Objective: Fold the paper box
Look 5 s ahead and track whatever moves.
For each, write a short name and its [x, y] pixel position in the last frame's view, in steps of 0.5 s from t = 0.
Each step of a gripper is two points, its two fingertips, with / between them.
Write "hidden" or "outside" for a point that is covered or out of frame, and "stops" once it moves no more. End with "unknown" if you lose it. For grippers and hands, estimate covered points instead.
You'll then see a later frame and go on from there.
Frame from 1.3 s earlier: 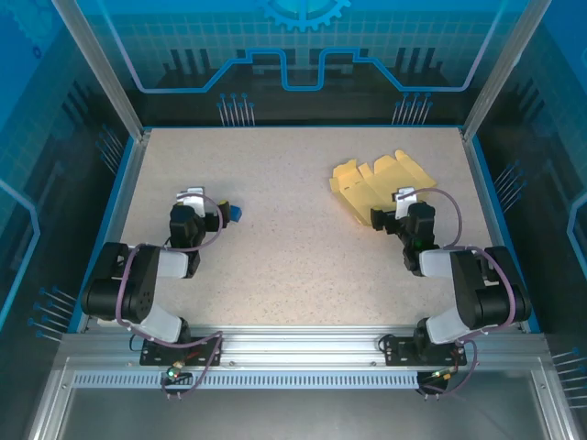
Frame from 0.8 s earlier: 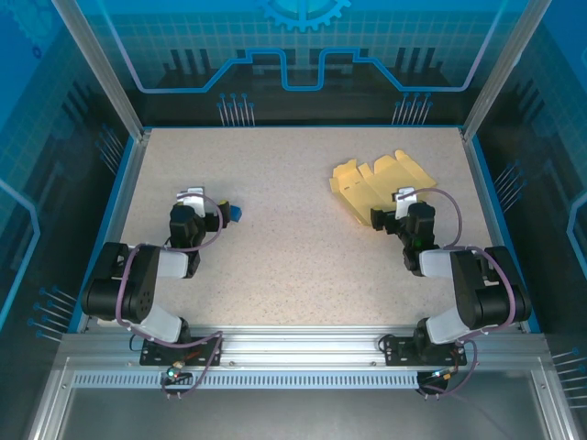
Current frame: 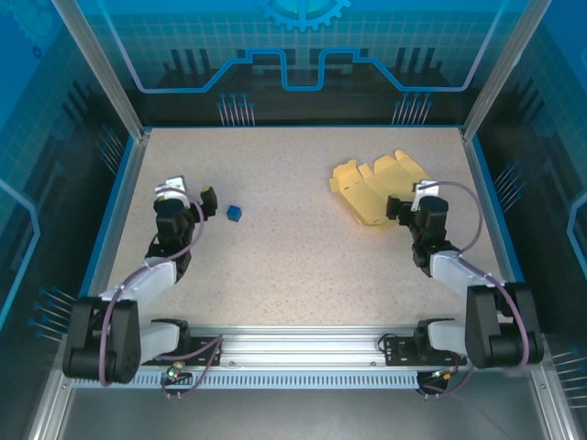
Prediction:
yellow paper box: [380, 187] [379, 186] [379, 185] [378, 184] [343, 190] [329, 193] [324, 194] [324, 198] [324, 202] [324, 205] [324, 207]
robot's left gripper: [172, 195]/[205, 189] [221, 191]/[249, 188] [255, 201]/[281, 203] [269, 206]/[293, 207] [284, 211]/[305, 205] [276, 212]/[296, 205] [276, 216]/[289, 212] [282, 214]/[284, 214] [281, 216]/[281, 216] stops
robot's right gripper: [396, 197]/[429, 200] [400, 202]/[430, 212] [384, 212]/[406, 224] [389, 217]/[395, 222] [374, 216]/[376, 218] [362, 216]/[363, 217] [359, 217]/[361, 219] [357, 217]/[360, 220] [369, 188]/[385, 195] [365, 199]/[381, 204] [367, 198]/[373, 200]

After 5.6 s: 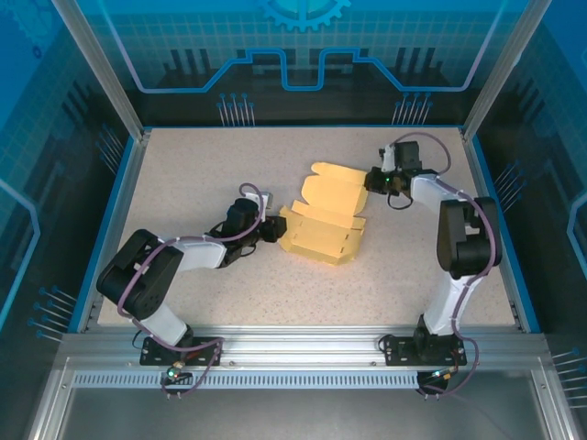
yellow paper box: [327, 215] [317, 206] [310, 218] [308, 216] [303, 204] [296, 188] [289, 172] [283, 168] [312, 163] [291, 196] [287, 210]
robot's left gripper: [275, 220]/[284, 221] [263, 182]/[283, 190] [284, 156]/[298, 176] [299, 179]/[302, 186] [284, 174]/[284, 174] [257, 157]/[257, 157] [250, 156]/[251, 156] [241, 160]/[241, 160] [230, 185]/[246, 182] [226, 175]/[246, 176] [237, 180]/[255, 200]
robot's right gripper: [366, 183]/[366, 183] [342, 161]/[343, 161] [322, 170]/[322, 170] [321, 171]/[321, 171] [336, 162]/[351, 152] [337, 189]/[359, 186] [326, 178]/[339, 178] [333, 173]/[333, 173] [348, 168]/[348, 168] [331, 189]/[331, 188] [324, 196]/[324, 195]

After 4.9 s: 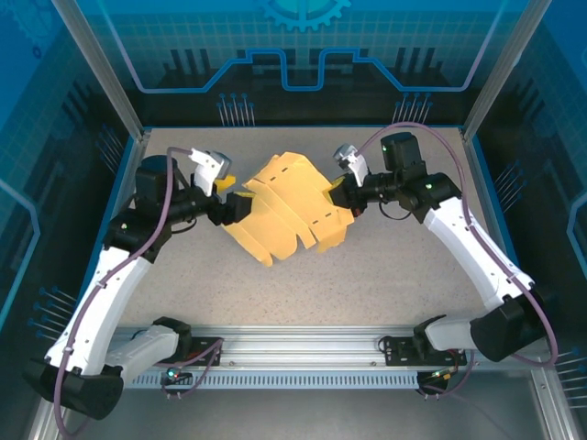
yellow paper box: [288, 206] [283, 224] [279, 229] [283, 225] [284, 223] [284, 223] [285, 224] [292, 227] [298, 230] stops
robot's left gripper: [235, 180]/[254, 196] [249, 185]/[262, 208] [258, 197]/[259, 200] [260, 193]/[260, 194] [261, 191]/[261, 192] [261, 191]/[261, 192] [261, 192]/[261, 192] [256, 187]/[263, 196] [243, 191]/[256, 201] [253, 192]/[270, 211] [271, 201]/[273, 203]
robot's right gripper: [325, 193]/[325, 193] [321, 205]/[321, 205] [319, 211]/[319, 211] [310, 199]/[311, 189] [317, 190]/[318, 182] [316, 181]/[317, 177] [316, 180]/[316, 180] [323, 189]/[323, 189] [326, 198]/[326, 198] [325, 193]/[325, 193] [328, 192]/[328, 191]

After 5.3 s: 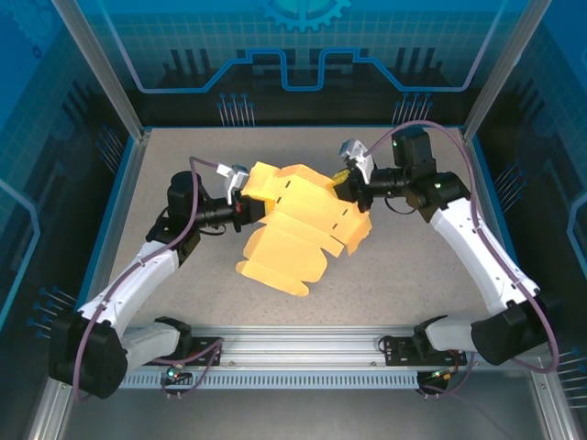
yellow paper box: [301, 225] [299, 230] [299, 234] [301, 248] [312, 248] [315, 246] [316, 244] [314, 246] stops
robot's left gripper: [273, 201]/[273, 202] [273, 201]/[274, 201] [273, 201]/[273, 201] [260, 201]/[269, 200] [277, 231]/[289, 233] [312, 253]/[319, 256] [319, 247]/[323, 249] [320, 247]/[325, 249] [322, 244]/[326, 245] [321, 243]/[325, 244] [314, 244]/[322, 246]
robot's right gripper: [329, 186]/[329, 186] [325, 184]/[325, 184] [324, 183]/[325, 183] [329, 212]/[330, 211] [343, 218]/[344, 218] [348, 217]/[349, 217] [349, 215]/[349, 215] [344, 218]/[344, 218] [336, 221]/[337, 221] [330, 223]/[331, 223] [341, 220]/[341, 220]

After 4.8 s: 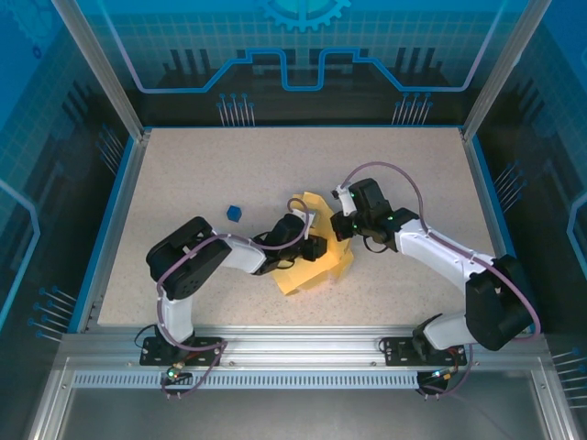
robot's left gripper: [319, 243]/[325, 244] [303, 234]/[315, 236] [266, 221]/[279, 221] [269, 224]/[282, 225] [286, 226]/[299, 232] [292, 219]/[306, 226] [299, 226]/[309, 230] [310, 231]/[318, 236] [310, 232]/[319, 238] [295, 207]/[306, 213] [305, 196]/[315, 201]

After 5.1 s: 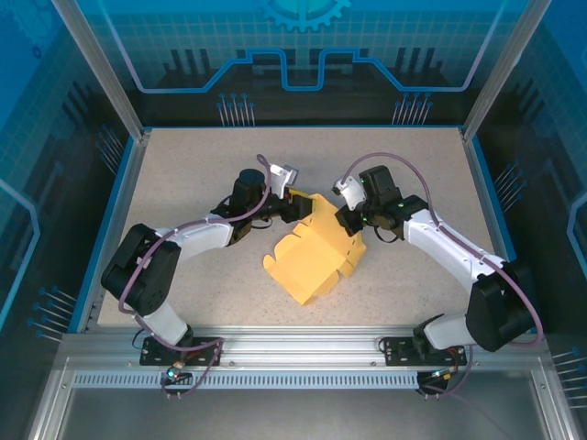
yellow paper box: [314, 247] [314, 245] [313, 250] [305, 262] [308, 261] [308, 259] [305, 263] [307, 263] stops
robot's left gripper: [307, 197]/[316, 202] [313, 203]/[319, 207] [280, 202]/[291, 205] [249, 206]/[264, 205] [246, 219]/[261, 218] [249, 221]/[263, 220] [250, 218]/[263, 218] [258, 221]/[271, 222] [269, 228]/[282, 231] [270, 230]/[282, 233] [266, 237]/[279, 239]
robot's right gripper: [339, 216]/[339, 215] [338, 214]/[338, 214] [332, 217]/[332, 217] [321, 224]/[321, 224] [320, 222]/[320, 221] [319, 223]/[319, 222] [318, 227]/[318, 227] stops

